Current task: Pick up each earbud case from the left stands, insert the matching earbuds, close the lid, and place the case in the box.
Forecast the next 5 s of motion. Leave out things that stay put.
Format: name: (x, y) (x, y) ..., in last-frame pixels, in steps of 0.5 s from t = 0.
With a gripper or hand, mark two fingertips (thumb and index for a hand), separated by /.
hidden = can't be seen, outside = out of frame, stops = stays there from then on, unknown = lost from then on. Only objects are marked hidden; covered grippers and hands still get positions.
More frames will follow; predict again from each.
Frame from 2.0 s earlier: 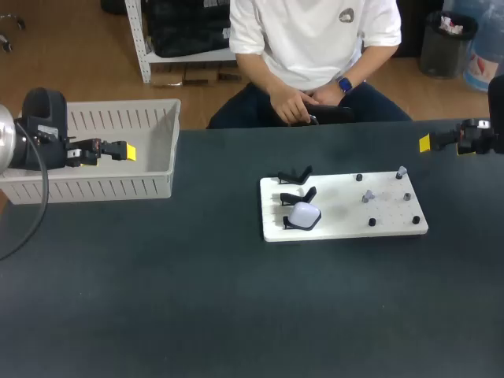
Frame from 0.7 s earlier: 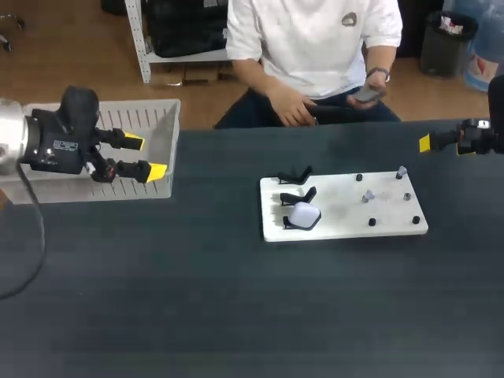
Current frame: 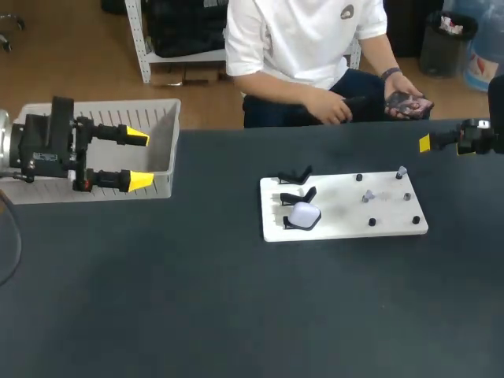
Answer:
hand on the left: (346, 99)/(351, 118) (376, 99)/(375, 109) (368, 97)/(368, 106) outside outside outside outside outside outside outside outside
hand on the right: (421, 95)/(402, 115) outside (470, 76)/(452, 83) outside outside outside outside outside outside outside outside
robot's left gripper: (148, 141)/(152, 177) (198, 169)/(205, 206) (255, 186)/(258, 222) (291, 197)/(295, 230) (292, 196)/(296, 229) (289, 198)/(294, 230) (296, 202)/(300, 232) (299, 202)/(303, 233) (300, 204)/(303, 233) (300, 209)/(303, 230) (302, 213)/(303, 227)

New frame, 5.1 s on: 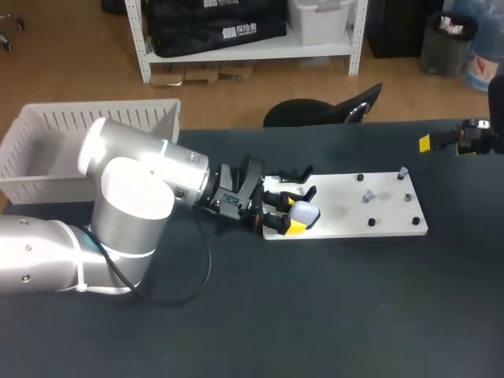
lavender earbud case: (303, 213) (303, 213) (302, 210) (301, 203) (300, 197) (317, 181) (335, 166) (349, 154) (347, 157) (343, 158) (331, 151)
robot's left gripper: (302, 213)/(304, 227) (302, 213)/(304, 225) (301, 213)/(303, 225) (301, 215)/(303, 222) (300, 199)/(301, 207) (309, 173)/(310, 182) (328, 152)/(330, 162) (350, 155)/(350, 165) (348, 159)/(348, 168) (346, 162)/(346, 172) (334, 156)/(335, 165)
robot's right gripper: (423, 147)/(458, 150) (423, 147)/(458, 150) (423, 147)/(458, 150) (423, 147)/(458, 150) (423, 147)/(458, 150) (410, 150)/(445, 151) (372, 169)/(405, 164) (360, 170)/(392, 165) (359, 165)/(391, 159) (366, 155)/(397, 149) (396, 164)/(430, 152)

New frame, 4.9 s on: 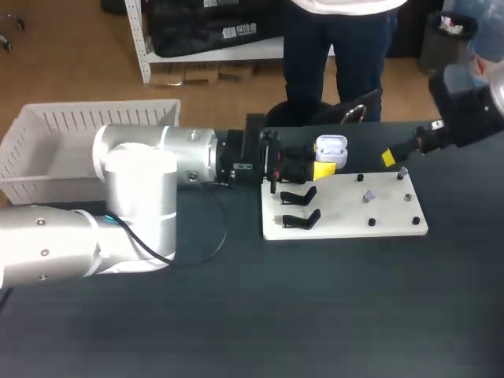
hand on the left: outside outside outside outside outside outside outside outside (339, 9)/(332, 19) (300, 25)/(294, 34) (273, 44)/(268, 53)
hand on the right: outside outside outside outside outside outside outside outside (359, 61)/(361, 90) (367, 35)/(370, 52) (369, 21)/(374, 30)
robot's right gripper: (389, 161)/(423, 151) (401, 163)/(440, 150) (409, 169)/(449, 153) (402, 175)/(438, 156) (400, 175)/(420, 164) (397, 179)/(417, 168) (400, 180)/(416, 171) (402, 179)/(414, 172) (403, 178)/(411, 174) (405, 176)/(412, 172) (409, 158)/(415, 155)

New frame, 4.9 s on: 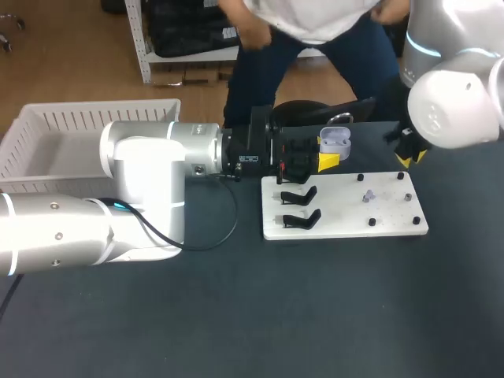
lavender earbud: hidden hidden (422, 138) (411, 133) (402, 131) (388, 132) (366, 132) (345, 132) (342, 133) stops
hand on the left: (269, 38)/(264, 46) (287, 66)/(286, 78) (304, 95)/(309, 110) (288, 116)/(287, 127) (275, 123)/(270, 131) (277, 123)/(272, 132) (277, 123)/(272, 133) (277, 124)/(272, 133) (277, 124)/(272, 133) (290, 124)/(285, 133) (310, 124)/(305, 132)
hand on the right: (373, 14)/(378, 22) (354, 51)/(358, 63) (336, 87)/(339, 103) outside outside outside outside outside outside outside outside
robot's right gripper: (408, 163)/(415, 160) (419, 148)/(427, 145) (421, 145)/(430, 143) (404, 132)/(414, 132) (397, 136)/(406, 139) (385, 132)/(394, 135) (352, 130)/(361, 132) (338, 138)/(347, 140) (341, 137)/(350, 139) (341, 138)/(350, 140) (340, 142)/(350, 144)

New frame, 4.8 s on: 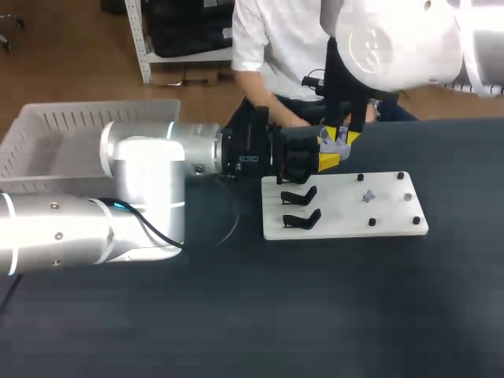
robot's right gripper: (340, 140)/(350, 142) (341, 145)/(350, 147) (337, 144)/(352, 147) (321, 133)/(372, 142) (337, 154)/(395, 160) (338, 161)/(396, 169) (367, 195)/(421, 211) (367, 201)/(415, 217) (363, 197)/(400, 213) (367, 199)/(387, 208) (363, 197)/(382, 205)

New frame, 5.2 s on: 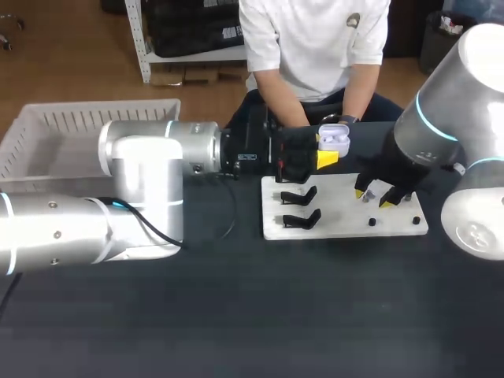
lavender earbud case: (333, 142) (324, 137) stops
lavender earbud: (341, 139) (331, 134) stops
lavender earbud: (369, 195) (369, 195) (369, 195) (369, 195) (369, 196) (373, 191) hidden hidden (352, 154) (332, 143) (313, 132)
robot's left gripper: (336, 145)/(337, 154) (326, 141)/(327, 150) stops
robot's right gripper: (363, 197)/(382, 205) (361, 199)/(379, 206) (364, 198)/(378, 204) (365, 197)/(377, 203) (368, 200)/(375, 203) (369, 193)/(377, 197) (378, 199)/(386, 200) (385, 205)/(393, 202) (366, 163)/(372, 157) (329, 135)/(336, 129) (316, 128)/(323, 123)

